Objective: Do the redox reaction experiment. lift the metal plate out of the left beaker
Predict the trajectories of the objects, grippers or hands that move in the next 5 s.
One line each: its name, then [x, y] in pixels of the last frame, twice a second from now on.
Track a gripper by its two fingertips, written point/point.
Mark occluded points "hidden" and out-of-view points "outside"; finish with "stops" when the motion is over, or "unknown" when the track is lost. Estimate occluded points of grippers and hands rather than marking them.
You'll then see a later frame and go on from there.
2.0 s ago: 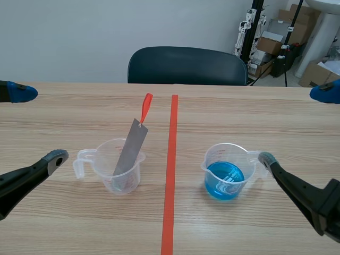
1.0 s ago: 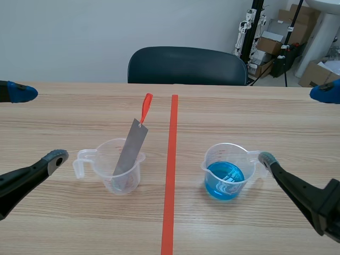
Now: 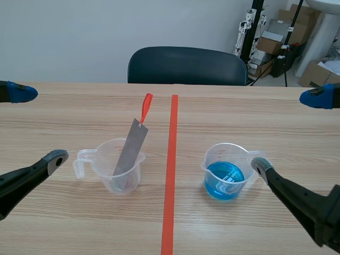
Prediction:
robot's left gripper: [24, 90]/[55, 141] [23, 121]/[56, 167] outside outside outside [1, 228]/[52, 254] [2, 218]/[52, 245] [8, 212]/[59, 236] stops
robot's right gripper: [263, 160]/[308, 99] [247, 152]/[291, 99] [210, 166]/[247, 111] [211, 154]/[246, 125] [199, 131]/[237, 115] [181, 122]/[219, 114] [148, 117]/[189, 113] [136, 129]/[175, 127] [128, 130]/[168, 129] [122, 123]/[159, 124] [130, 124]/[150, 125]

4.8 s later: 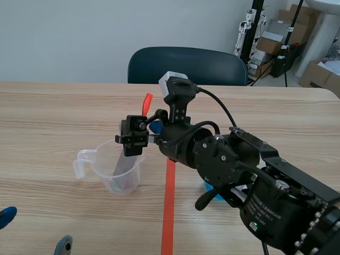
metal plate with red ribbon: [129, 155] [129, 155] [129, 155] [127, 155] [126, 155] [124, 154] [119, 153] [112, 155] [106, 150] [101, 134] [103, 114]
robot's right gripper: [127, 124]/[153, 125] [132, 126]/[148, 126] [137, 128]/[146, 128] [137, 129]/[138, 129] [135, 129]/[136, 129] [131, 127]/[132, 127] [120, 131]/[120, 131] [102, 141]/[103, 141] [99, 136]/[100, 136] [94, 121]/[95, 121] [95, 85]/[96, 84]

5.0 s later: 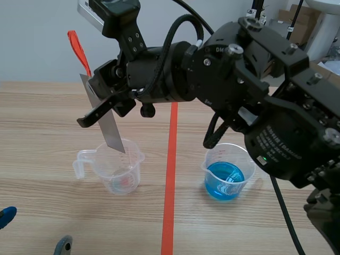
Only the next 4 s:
metal plate with red ribbon: [103, 114] [99, 107] [96, 100] [94, 95] stops
robot's right gripper: [95, 85]/[96, 84] [94, 65]/[94, 65] [100, 47]/[100, 47] [85, 58]/[86, 58] stops

